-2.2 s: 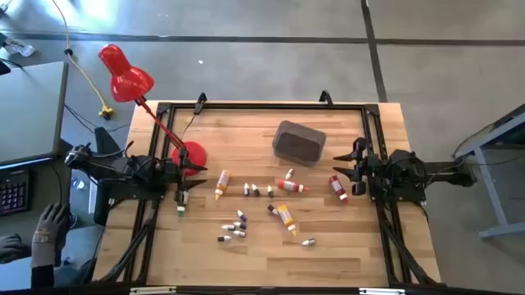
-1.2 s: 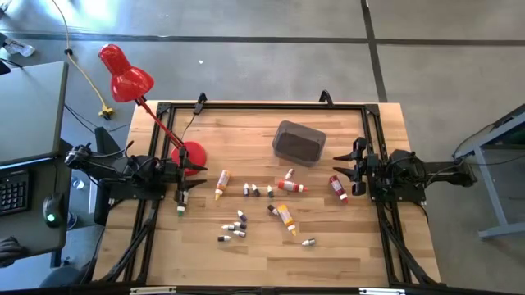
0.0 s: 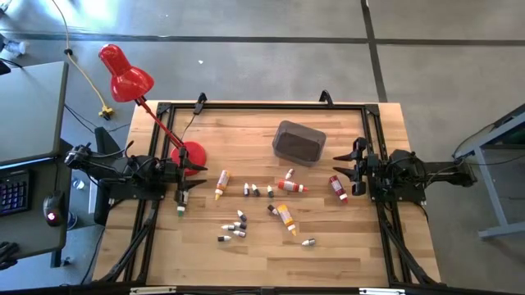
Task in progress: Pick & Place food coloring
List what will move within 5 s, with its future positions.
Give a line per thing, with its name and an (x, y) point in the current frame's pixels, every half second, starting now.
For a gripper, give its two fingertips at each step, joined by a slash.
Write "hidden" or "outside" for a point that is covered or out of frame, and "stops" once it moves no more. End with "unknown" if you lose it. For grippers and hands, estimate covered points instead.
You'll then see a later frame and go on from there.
robot's left gripper: (208, 171)/(207, 181) (208, 171)/(207, 181) (208, 171)/(207, 181) (208, 171)/(207, 181) (208, 171)/(207, 181) (208, 171)/(207, 181) (208, 171)/(207, 181) (208, 171)/(207, 182) (205, 182)/(202, 192) (206, 154)/(207, 163) (213, 165)/(218, 172)
robot's right gripper: (333, 167)/(334, 159) (333, 167)/(334, 159) (333, 167)/(334, 159) (333, 167)/(334, 159) (333, 167)/(334, 159) (333, 167)/(334, 159) (333, 167)/(334, 159) (334, 165)/(336, 157) (334, 165)/(336, 157) (342, 155)/(344, 146) (342, 156)/(343, 147)

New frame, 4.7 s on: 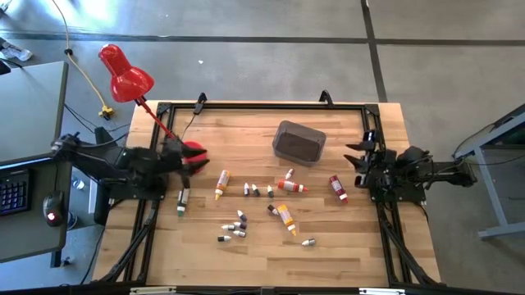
amber food coloring bottle: (221, 184) (221, 184) hidden hidden hidden hidden (229, 188) (233, 179) (240, 169) (259, 163) (266, 165)
robot's left gripper: (209, 153)/(212, 161) (211, 177)/(218, 184) (212, 190)/(219, 196) (215, 184)/(222, 189) (215, 189)/(223, 194) (218, 189)/(222, 192) (211, 188)/(214, 192) (212, 180)/(213, 186) (226, 172)/(227, 176) (253, 172)/(257, 174) (255, 170)/(258, 172)
robot's right gripper: (345, 155)/(346, 146) (341, 156)/(342, 147) (346, 152)/(347, 143) (343, 153)/(344, 144) (343, 153)/(344, 144) (343, 153)/(344, 144) (343, 153)/(344, 144) (328, 161)/(329, 152) (279, 171)/(279, 162) (266, 169)/(266, 162) (268, 169)/(268, 160)

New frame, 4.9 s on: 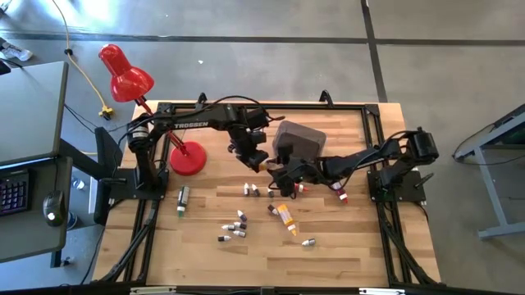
amber food coloring bottle: (265, 166) (270, 164) (271, 164) (272, 164) (273, 164) (276, 162) (279, 159) (289, 141) (294, 135) (293, 132) (288, 126)
robot's left gripper: (254, 171)/(258, 173) (263, 170)/(266, 171) (261, 169)/(264, 170) (262, 168)/(265, 170) (264, 163)/(267, 166) (266, 160)/(269, 163) (267, 157)/(272, 164) (258, 120)/(262, 129) (259, 83)/(262, 95) stops
robot's right gripper: (268, 170)/(267, 162) (267, 167)/(268, 157) (267, 168)/(267, 158) (267, 167)/(267, 161) (269, 166)/(269, 160) (272, 163)/(272, 157) (276, 157)/(276, 152) (291, 143)/(293, 138) (293, 131)/(297, 127) (287, 135)/(290, 131) (283, 131)/(286, 125)

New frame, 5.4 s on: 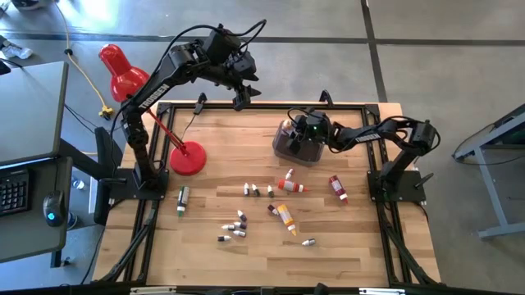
red food coloring bottle: (292, 187) (292, 187) (292, 187) (292, 187) (292, 187) (292, 184) (293, 168) (294, 153) (296, 139) (301, 134) (304, 131)
robot's left gripper: (258, 81)/(261, 93) (258, 81)/(260, 94) (257, 82)/(260, 94) (251, 85)/(254, 98) (245, 72)/(249, 85) stops
robot's right gripper: (283, 130)/(286, 124) (285, 133)/(289, 127) (284, 128)/(289, 121) (285, 119)/(290, 110) (297, 184)/(298, 174) (300, 192)/(301, 184) (299, 190)/(300, 184) (303, 177)/(303, 171) (314, 128)/(311, 124) (316, 121)/(311, 119) (313, 126)/(307, 124)

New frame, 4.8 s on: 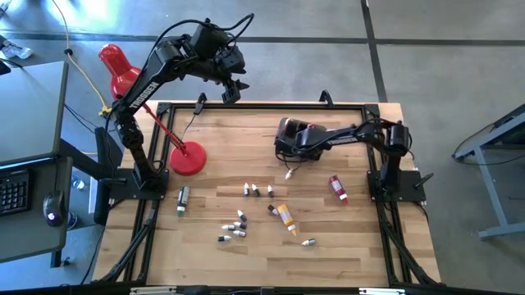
robot's right gripper: (314, 126)/(308, 124) (312, 125)/(305, 122) (312, 117)/(305, 113) (307, 146)/(307, 138) (342, 203)/(347, 197) (338, 199)/(344, 194) (343, 195)/(348, 189) (352, 190)/(356, 183) (347, 195)/(350, 189) (340, 192)/(343, 187) (320, 177)/(322, 172)

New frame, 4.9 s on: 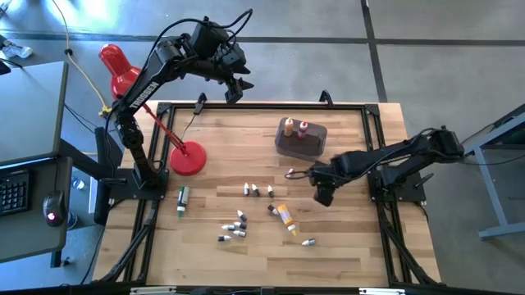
amber food coloring bottle: (289, 127) (289, 127) (289, 127) (289, 127) (289, 131) (290, 136) stops
robot's right gripper: (322, 186)/(325, 180) (318, 142)/(319, 136) (325, 135)/(324, 129) (330, 125)/(326, 120) (331, 121)/(324, 120) (326, 126)/(320, 124) (322, 122)/(314, 120) (321, 118)/(313, 113) (310, 158)/(307, 149) (308, 156)/(304, 149) (307, 149)/(304, 142)

